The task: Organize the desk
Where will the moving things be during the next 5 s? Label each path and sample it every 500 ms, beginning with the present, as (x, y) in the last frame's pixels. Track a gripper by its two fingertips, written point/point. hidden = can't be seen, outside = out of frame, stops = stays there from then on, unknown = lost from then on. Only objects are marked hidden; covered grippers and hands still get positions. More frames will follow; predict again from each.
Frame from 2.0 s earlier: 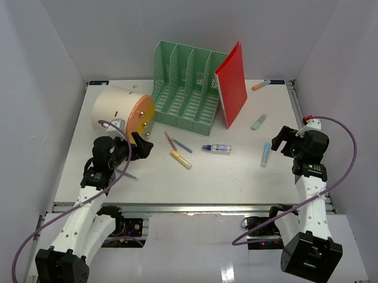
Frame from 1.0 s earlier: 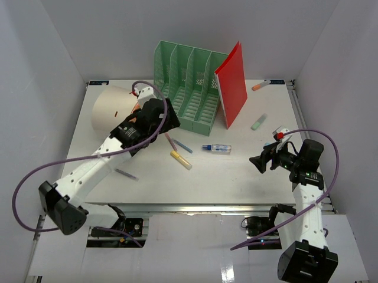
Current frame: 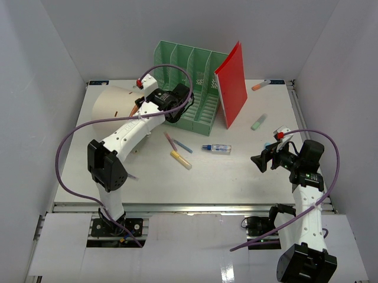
robot's left gripper: (141, 114)/(151, 107) (138, 113)/(144, 109) (137, 116)/(145, 111) (137, 115)/(144, 112) (138, 114)/(142, 112) (136, 117)/(140, 115) (151, 121)/(151, 120) (139, 125)/(152, 118) (132, 117)/(142, 112) stops

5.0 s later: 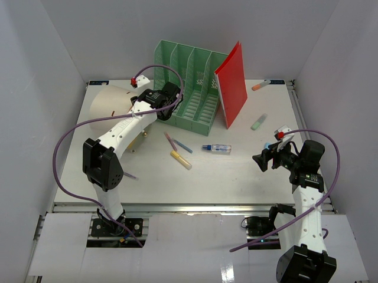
orange drawer with metal knob: (129, 113) (129, 113) (137, 115) (140, 116) stops
robot's left gripper: (134, 115)/(140, 112) (135, 115)/(139, 112) (144, 120)/(148, 117) (149, 123)/(153, 121) (152, 119)/(156, 118) (153, 121)/(157, 119) (158, 119)/(177, 115) (162, 163)/(179, 164) (162, 174)/(177, 170) (174, 167)/(187, 161) (176, 165)/(188, 159)
robot's right gripper: (253, 156)/(268, 146) (253, 156)/(268, 146) (253, 156)/(268, 146) (253, 156)/(268, 146) (253, 156)/(268, 146) (253, 156)/(268, 146) (253, 156)/(268, 146) (248, 161)/(261, 147) stops

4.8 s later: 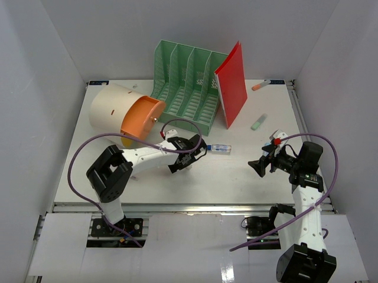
yellow highlighter: (181, 160) hidden hidden hidden (178, 172) hidden hidden hidden (144, 118) hidden hidden
robot's left gripper: (174, 167)/(186, 161) (177, 165)/(187, 160) (176, 164)/(186, 159) (174, 167)/(178, 165) (184, 167)/(189, 168) (150, 98)/(156, 100) (140, 100)/(146, 102) (134, 108)/(147, 113) (125, 99)/(147, 102) (144, 148)/(159, 155) (143, 161)/(156, 168)
robot's right gripper: (248, 161)/(262, 148) (248, 161)/(262, 148) (248, 161)/(262, 148) (248, 161)/(262, 148) (248, 161)/(262, 148) (248, 161)/(262, 148) (248, 161)/(262, 148) (248, 161)/(262, 148) (249, 161)/(263, 148) (262, 149)/(280, 146) (259, 152)/(279, 152)

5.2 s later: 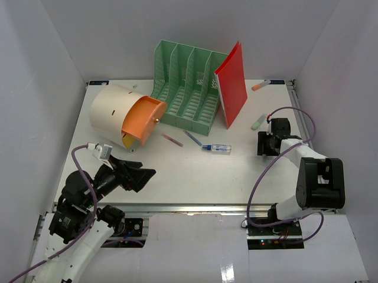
blue highlighter: (265, 154) (245, 136) (225, 118) hidden (153, 102) (141, 110) (141, 111) (146, 117) stops
robot's left gripper: (143, 163)/(155, 169) (142, 165)/(154, 170) (131, 156)/(143, 162) (110, 144)/(121, 146) (114, 146)/(125, 146) (109, 150)/(119, 152) (113, 151)/(124, 153) (143, 157)/(155, 160) (148, 159)/(159, 164) (146, 161)/(157, 166) (146, 161)/(157, 166)
robot's right gripper: (260, 153)/(274, 154) (264, 154)/(269, 154) (237, 133)/(239, 128) (187, 114)/(185, 108) (156, 103)/(153, 98) (145, 111)/(138, 102) (146, 108)/(138, 93) (227, 88)/(240, 68) (248, 118)/(267, 121) (256, 116)/(271, 123) (261, 119)/(270, 123)

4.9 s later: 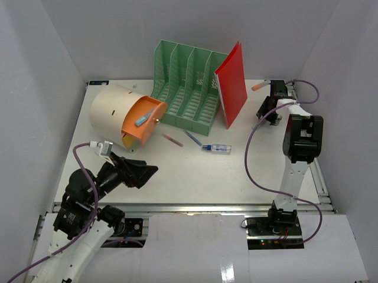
green highlighter: (259, 122) (263, 126) (253, 128) (249, 132) (249, 133) (247, 136) (245, 137) (226, 140) (212, 141) hidden hidden
robot's left gripper: (146, 161)/(157, 166) (153, 163)/(163, 167) (169, 164)/(175, 169) (213, 166)/(222, 174) (235, 140)/(249, 148) (245, 138)/(254, 143) (249, 143)/(252, 144) (238, 144)/(242, 145) (187, 135)/(192, 136) (136, 111)/(141, 112) (130, 107)/(141, 110)
robot's right gripper: (260, 118)/(270, 124) (262, 120)/(266, 122) (252, 121)/(256, 122) (246, 124)/(249, 122) (246, 126)/(249, 125) (244, 130)/(247, 129) (243, 132)/(246, 130) (239, 142)/(249, 129) (241, 158)/(249, 139) (242, 161)/(251, 142) (243, 161)/(252, 143)

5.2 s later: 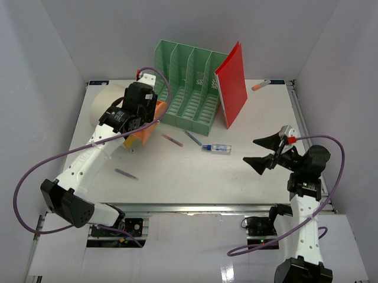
orange highlighter: (261, 85) (261, 85) (261, 85) (261, 85) hidden (261, 85) hidden hidden (261, 100) (260, 103) (260, 104)
robot's left gripper: (131, 109)/(147, 112) (128, 117)/(149, 121) (136, 134)/(154, 140) (137, 134)/(154, 139) (143, 132)/(160, 135) (143, 131)/(160, 134) (143, 130)/(161, 134) (139, 132)/(156, 137) (139, 141)/(154, 147) (142, 152)/(154, 157) (150, 159)/(160, 164)
robot's right gripper: (244, 156)/(253, 140) (258, 98)/(275, 101) (255, 88)/(270, 93) (257, 79)/(270, 85) (256, 80)/(268, 87) (256, 80)/(266, 84) (258, 84)/(264, 87) (259, 91)/(263, 93) (256, 103)/(261, 105) (257, 110)/(263, 111) (258, 113)/(262, 114)

